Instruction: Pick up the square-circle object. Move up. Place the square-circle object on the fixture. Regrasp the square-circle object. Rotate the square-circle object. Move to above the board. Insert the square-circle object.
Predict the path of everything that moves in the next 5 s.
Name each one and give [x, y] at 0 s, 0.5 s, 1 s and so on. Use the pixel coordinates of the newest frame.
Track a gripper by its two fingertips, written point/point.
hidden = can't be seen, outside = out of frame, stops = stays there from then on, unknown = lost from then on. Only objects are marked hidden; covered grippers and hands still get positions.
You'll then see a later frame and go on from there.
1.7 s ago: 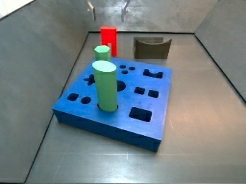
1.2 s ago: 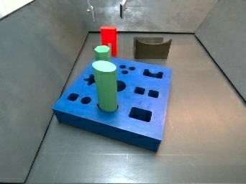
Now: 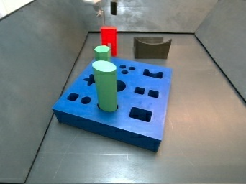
gripper: [103, 24]/[115, 16] [108, 25]/[110, 16] [112, 25]/[106, 16] [117, 24]/[102, 17] [120, 22]/[99, 18] [121, 21]/[97, 19] [121, 22]/[96, 22] [120, 34]/[97, 33] [120, 39]/[97, 39] stops

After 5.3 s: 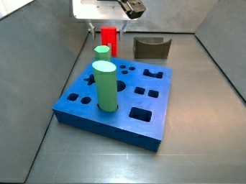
gripper: [120, 40]/[97, 40] [120, 40]/[97, 40] [120, 40]/[97, 40] [120, 40]/[97, 40] [120, 40]/[97, 40] [120, 40]/[97, 40] [114, 40]/[103, 40] stops

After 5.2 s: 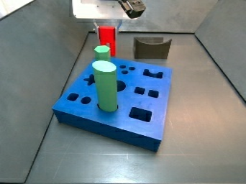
red two-pronged square-circle peg: [108, 40] [108, 40] [108, 40] [108, 40] [108, 40] [107, 37] [106, 22] [105, 9] [103, 2] hidden hidden
gripper: [114, 40]/[103, 40] [114, 40]/[103, 40] [114, 40]/[103, 40] [114, 40]/[103, 40] [114, 40]/[103, 40] [114, 37]/[104, 37] [113, 20]/[102, 20] [111, 6]/[100, 7] outside outside outside

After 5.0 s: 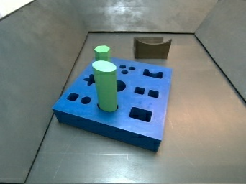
red two-pronged square-circle peg: hidden hidden hidden [101, 0] [93, 12] [85, 23] [78, 43] [73, 54] [71, 60] [72, 65] [72, 67]
gripper: outside outside outside outside outside [97, 25]/[76, 23] [91, 44]/[70, 42] [85, 55]/[65, 53] [83, 61]/[64, 59] [84, 65]/[64, 64] [85, 66]/[66, 65]

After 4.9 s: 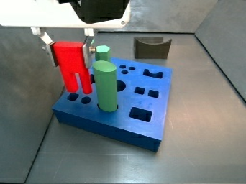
red two-pronged square-circle peg: [73, 66] [69, 69] [66, 71] [69, 69] [71, 67] [73, 66] [73, 66] [71, 68] [73, 68] [77, 68] [77, 68]
gripper: [85, 66]/[66, 65] [80, 69]/[62, 68] [77, 71]/[58, 70] [80, 69]/[62, 68] [83, 67]/[64, 66] [83, 67]/[65, 66] [89, 63]/[70, 63] [83, 68]/[65, 66] [80, 70]/[62, 69] [89, 68]/[71, 67] [88, 68]/[70, 68]

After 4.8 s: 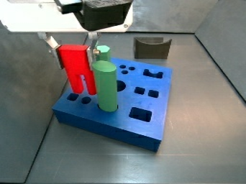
red two-pronged square-circle peg: [78, 68] [75, 69] [73, 72] [72, 74] [71, 75] [70, 76] [69, 76] [69, 76] [71, 76] [75, 74] [76, 73]
gripper: [89, 68]/[71, 68] [87, 68]/[68, 69] [82, 72]/[63, 72] [82, 74]/[64, 72] [80, 75]/[63, 74] [81, 75]/[63, 74] [79, 76]/[61, 75] [78, 75]/[61, 74] [80, 76]/[63, 74] [84, 75]/[67, 73] [88, 72]/[71, 71]

